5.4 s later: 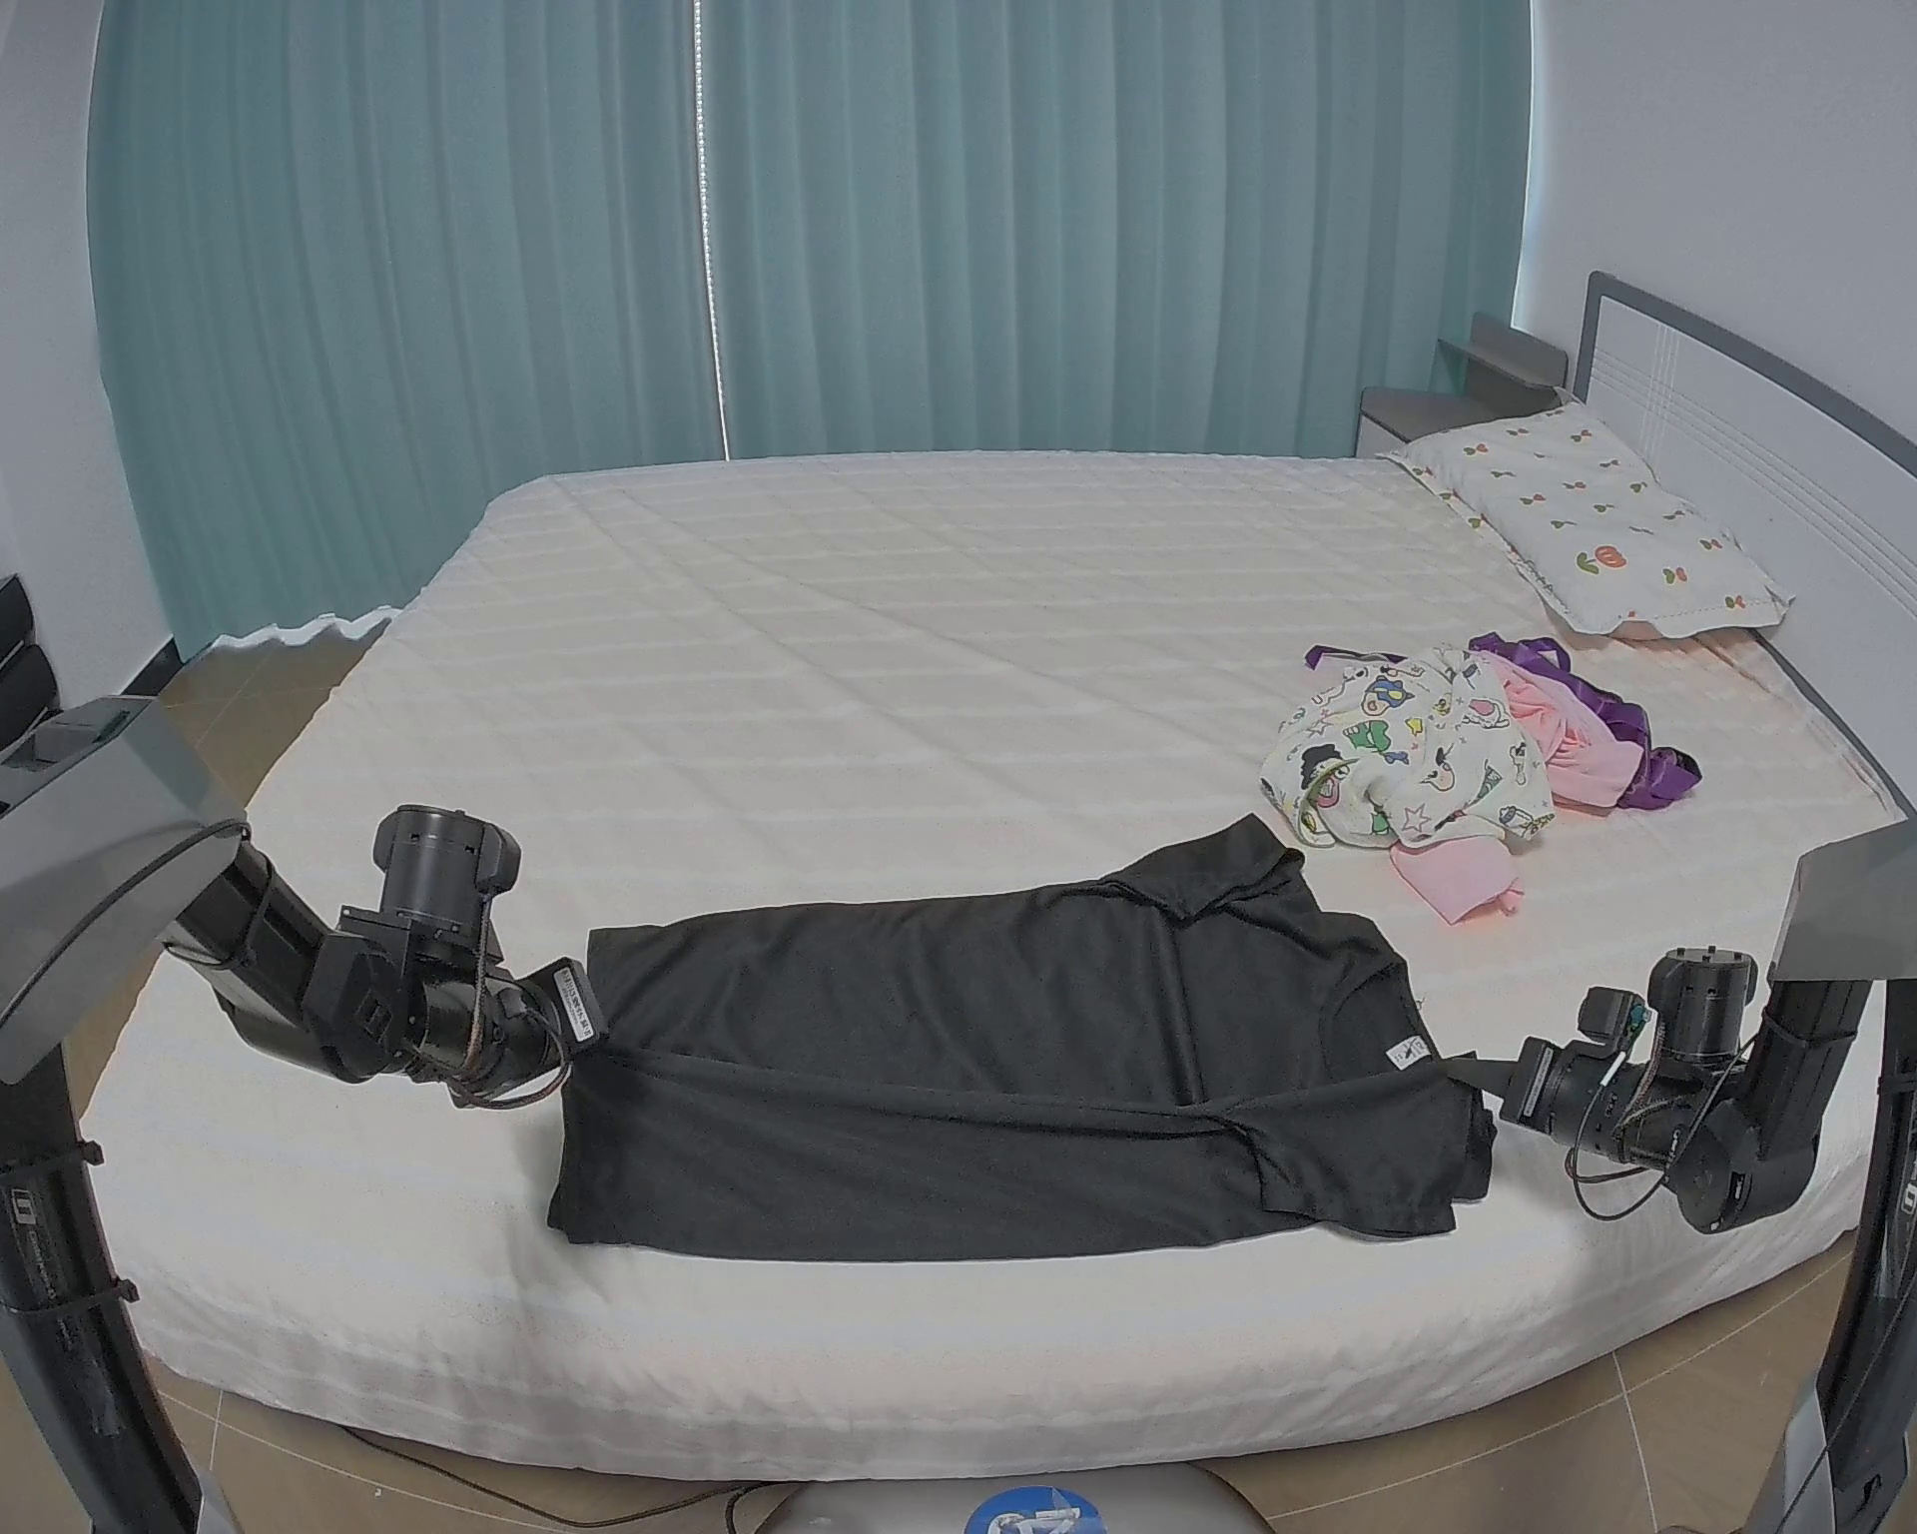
robot's left gripper: (575, 1046)/(581, 1043) (531, 1095)/(538, 1091) (516, 1145)/(522, 1141) (514, 1128)/(520, 1124) (513, 1171)/(519, 1168) (512, 1180)/(518, 1177) (549, 1135)/(556, 1132) (572, 1140)/(578, 1137) (573, 1121)/(578, 1118) (543, 1150)/(621, 1108) (497, 1143)/(597, 1070)
robot's right gripper: (1459, 1057)/(1463, 1058) (1481, 1050)/(1484, 1052) (1518, 1041)/(1520, 1043) (1548, 1031)/(1550, 1033) (1556, 1065)/(1558, 1067) (1553, 1081)/(1555, 1082) (1493, 1065)/(1496, 1067) (1448, 1060)/(1451, 1061) (1450, 1050)/(1453, 1051) (1422, 1044)/(1464, 1065) (1467, 1001)/(1513, 1064)

